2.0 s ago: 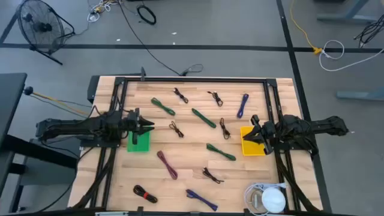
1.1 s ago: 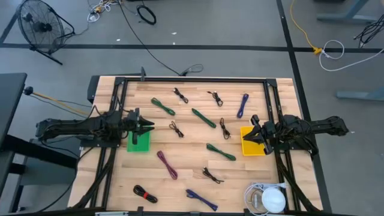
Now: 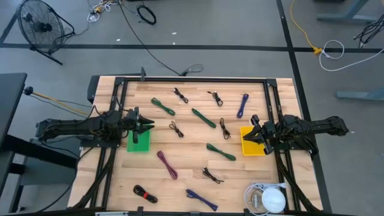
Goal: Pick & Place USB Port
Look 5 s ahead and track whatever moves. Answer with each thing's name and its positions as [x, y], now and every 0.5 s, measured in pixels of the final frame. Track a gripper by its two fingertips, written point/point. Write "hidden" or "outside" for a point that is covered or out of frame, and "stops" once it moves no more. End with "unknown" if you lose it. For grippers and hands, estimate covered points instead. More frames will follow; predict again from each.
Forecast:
robot's left gripper: [155, 122]/[155, 126] [155, 122]/[155, 126] [154, 117]/[155, 120] stops
robot's right gripper: [243, 139]/[243, 138] [243, 139]/[243, 138] [250, 134]/[250, 133] [256, 114]/[256, 113] [235, 86]/[236, 85] [226, 88]/[227, 87] [222, 101]/[225, 97] [217, 102]/[224, 96] [216, 106]/[223, 100] [219, 104]/[220, 104] [222, 104]/[222, 104]

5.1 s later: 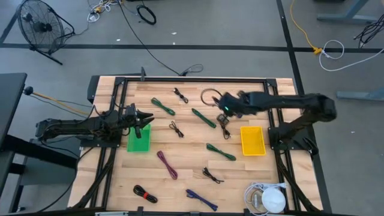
black USB cable: [220, 104] [246, 132] [253, 139] [251, 141] [250, 143] stops
robot's right gripper: [225, 109]/[225, 109] [250, 136]/[250, 136] [257, 145]/[257, 145] [256, 147]/[256, 147] [254, 146]/[259, 145] [257, 125]/[264, 124] [247, 107]/[256, 105] [241, 105]/[251, 103] [240, 110]/[249, 108] [234, 112]/[243, 111] [234, 114]/[243, 113]

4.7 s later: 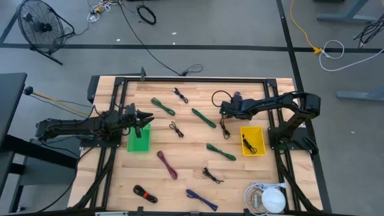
blue cable bundle: [239, 105] [238, 104] [230, 100] [217, 97] [202, 104] [197, 112] [197, 113] [194, 115] [183, 112] [151, 116] hidden
robot's left gripper: [154, 114]/[154, 118] [154, 114]/[154, 118] [154, 114]/[154, 118] [153, 115]/[152, 119] [166, 111]/[166, 116] [191, 113]/[190, 120] [198, 107]/[198, 118] [198, 113]/[198, 114] [193, 109]/[193, 110] [151, 113]/[152, 114] [138, 123]/[138, 123]
robot's right gripper: [231, 112]/[240, 111] [237, 115]/[243, 114] [241, 115]/[241, 115] [221, 106]/[221, 106] [204, 116]/[205, 116] [205, 120]/[205, 120] [203, 121]/[203, 121] [203, 120]/[203, 119] [205, 118]/[209, 111] [220, 108]/[225, 103] [221, 108]/[225, 103]

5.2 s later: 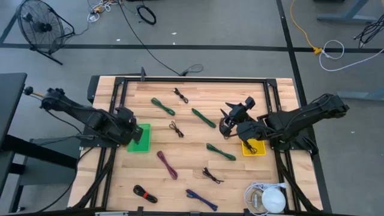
robot's left gripper: [137, 125]/[138, 126] [137, 129]/[138, 129] [139, 132]/[140, 132] [138, 130]/[139, 131] [136, 130]/[138, 131] [132, 126]/[138, 128] [146, 111]/[150, 117] [156, 100]/[157, 107] [161, 104]/[159, 110] [166, 106]/[164, 111] [167, 107]/[165, 113]

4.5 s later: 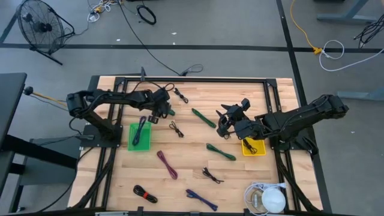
green cable bundle: [163, 106] [163, 106] [164, 106] [157, 110] [149, 115] [141, 120] [140, 128] [139, 132] [139, 134] stops
robot's left gripper: [166, 106]/[164, 111] [167, 107]/[165, 113] [166, 110]/[165, 111] [173, 98]/[173, 98] [156, 99]/[156, 99] [139, 114]/[140, 114] [144, 125]/[144, 125] [142, 130]/[142, 130] [140, 132]/[142, 133] [143, 121]/[147, 124] [144, 109]/[147, 113]
robot's right gripper: [216, 111]/[221, 105] [216, 111]/[220, 106] [215, 112]/[220, 107] [215, 112]/[220, 107] [216, 112]/[221, 107] [216, 112]/[221, 107] [216, 112]/[220, 106] [216, 112]/[220, 106] [216, 112]/[220, 106] [214, 111]/[219, 105] [203, 115]/[206, 109]

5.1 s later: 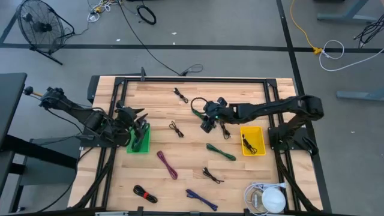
green cable bundle: [204, 118] [204, 118] [204, 118] [204, 118] [206, 118] [200, 107] [199, 105] [194, 107] [188, 109] [174, 113] [160, 116]
robot's left gripper: [145, 109]/[148, 113] [151, 112]/[153, 118] [151, 113]/[153, 118] [152, 113]/[154, 119] [155, 116]/[157, 122] [159, 112]/[161, 117] [176, 103]/[177, 109] [190, 105]/[190, 111] [191, 105]/[191, 111] [191, 108]/[191, 109] [182, 109]/[182, 110]
robot's right gripper: [202, 116]/[206, 111] [201, 122]/[206, 116] [204, 122]/[209, 116] [208, 124]/[213, 119] [212, 123]/[212, 123] [207, 113]/[207, 113] [206, 112]/[206, 111] [202, 115]/[202, 115] [197, 115]/[197, 114] [196, 115]/[196, 114] [213, 103]/[219, 96]

